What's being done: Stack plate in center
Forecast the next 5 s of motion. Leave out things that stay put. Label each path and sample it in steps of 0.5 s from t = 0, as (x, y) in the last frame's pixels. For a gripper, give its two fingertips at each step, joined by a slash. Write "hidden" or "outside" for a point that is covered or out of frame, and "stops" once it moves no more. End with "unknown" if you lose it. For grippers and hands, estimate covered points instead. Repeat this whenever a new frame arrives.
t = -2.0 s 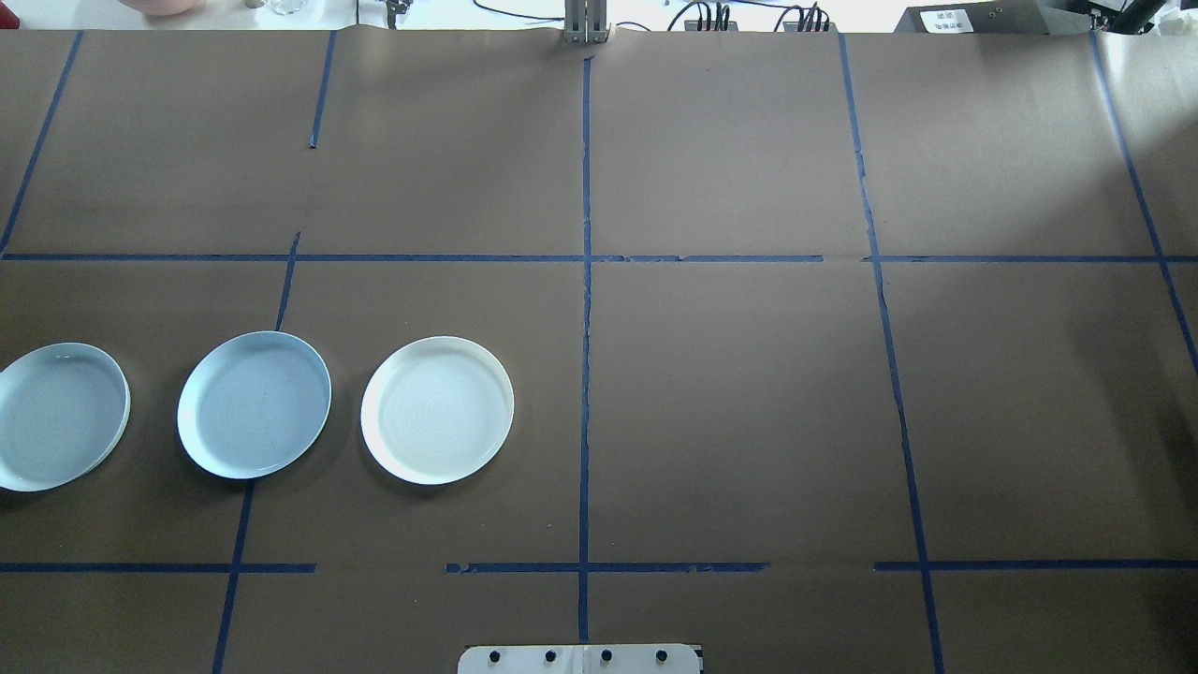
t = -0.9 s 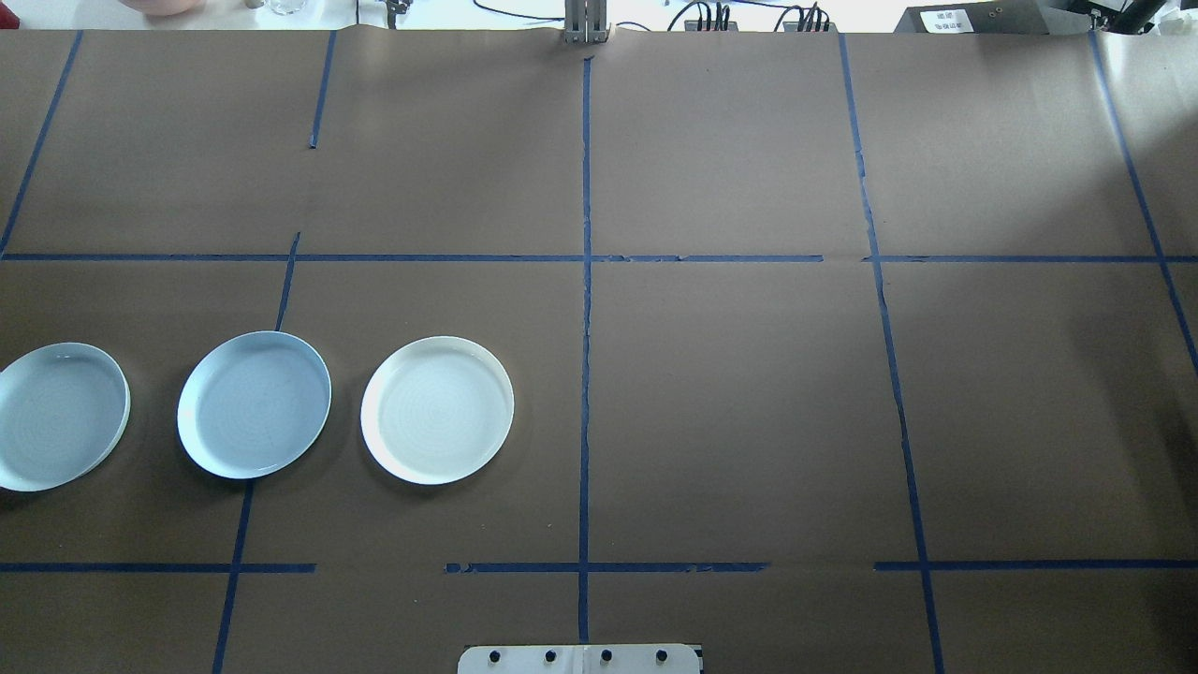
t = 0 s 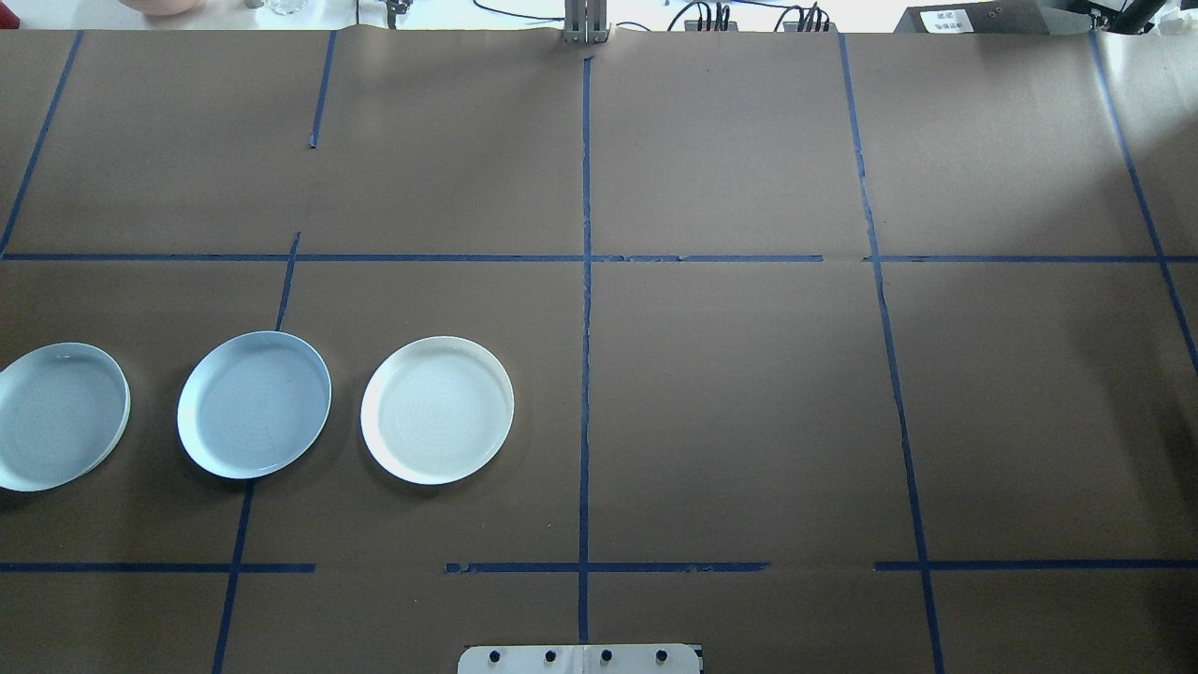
light blue plate: (54, 416) (54, 416) (54, 416) (54, 416) (54, 416) (57, 417) (51, 433) (12, 416) (49, 355) (138, 356) (224, 372)
gripper: outside outside (32, 391)/(0, 423) (32, 399)/(0, 431) (25, 408)/(0, 434) (4, 416)/(0, 423) outside outside outside (70, 379)/(59, 382) (158, 396)/(149, 400)

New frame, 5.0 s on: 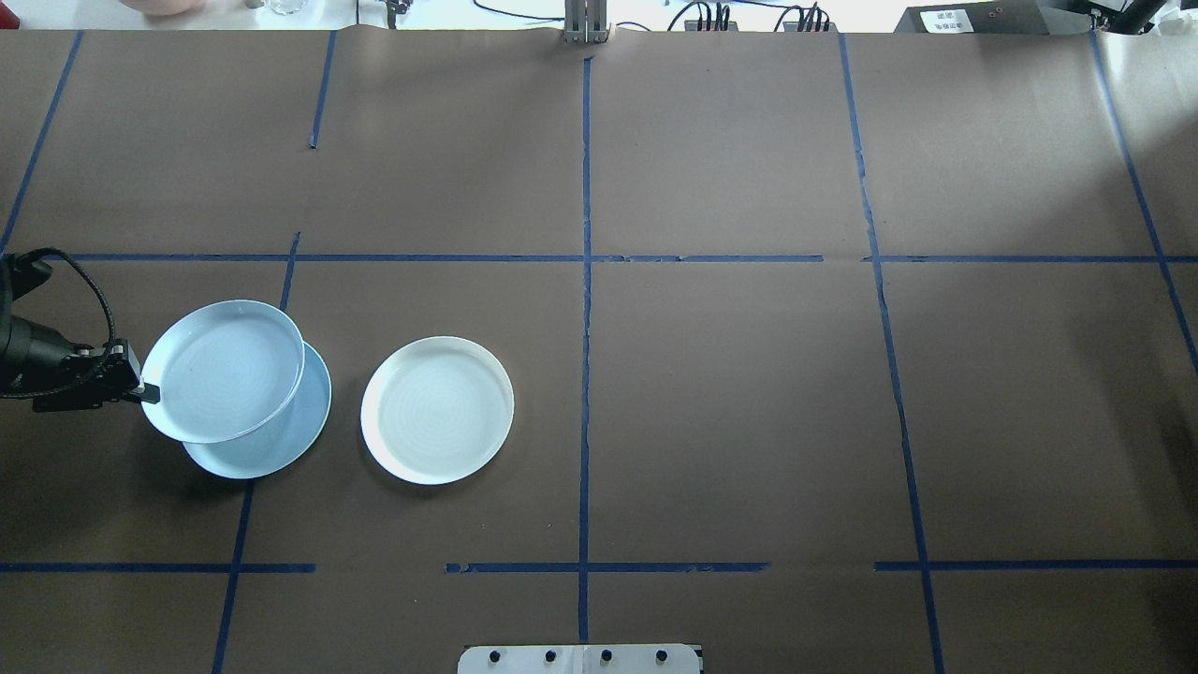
light blue plate: (223, 371) (242, 388) (253, 401) stops
gripper: (157, 395)/(148, 399) (176, 407)/(167, 411) (186, 411)/(136, 438) (201, 413)/(137, 447) (325, 368)/(250, 400) (375, 369)/(297, 397) (395, 386)/(323, 414) (406, 393)/(341, 419) (409, 401)/(350, 425) (401, 411)/(354, 429) (380, 419)/(348, 431)

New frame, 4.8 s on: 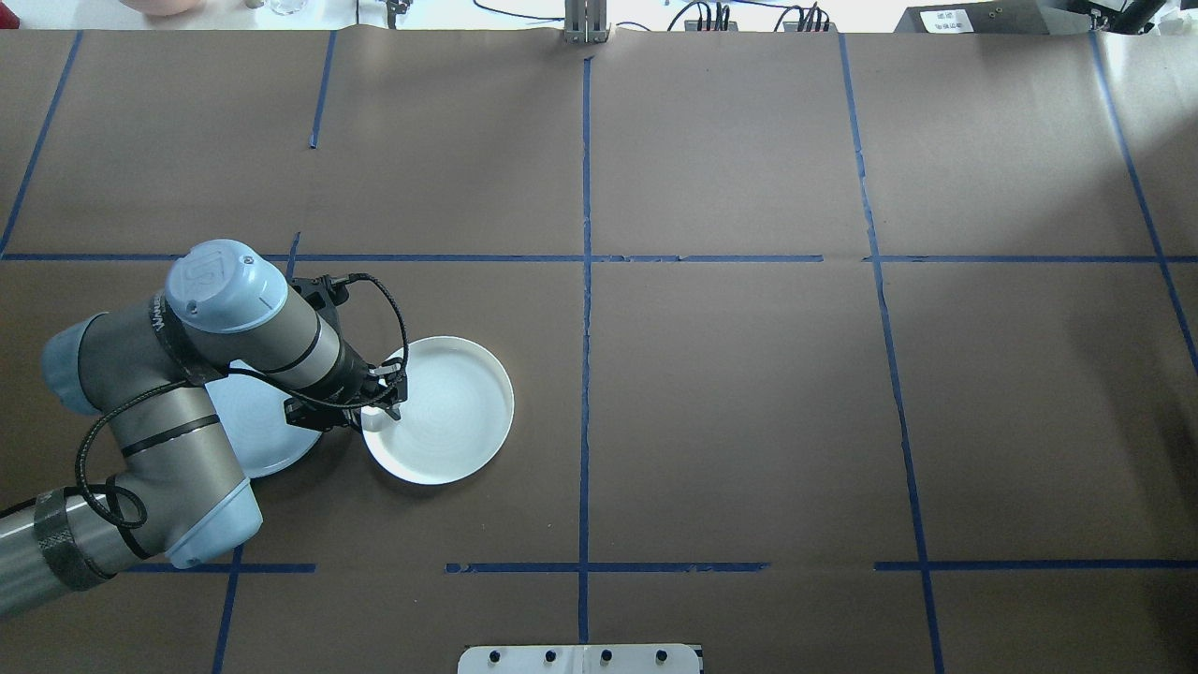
white plate: (436, 410) (406, 413) (366, 413) (267, 389) (249, 383) (238, 383) (255, 403) stops
gripper: (397, 416)/(359, 429) (347, 427)/(324, 436) (289, 433)/(278, 438) (188, 400)/(179, 408) (172, 394)/(163, 402) (159, 385)/(138, 393) (134, 342)/(67, 350) outside outside outside outside

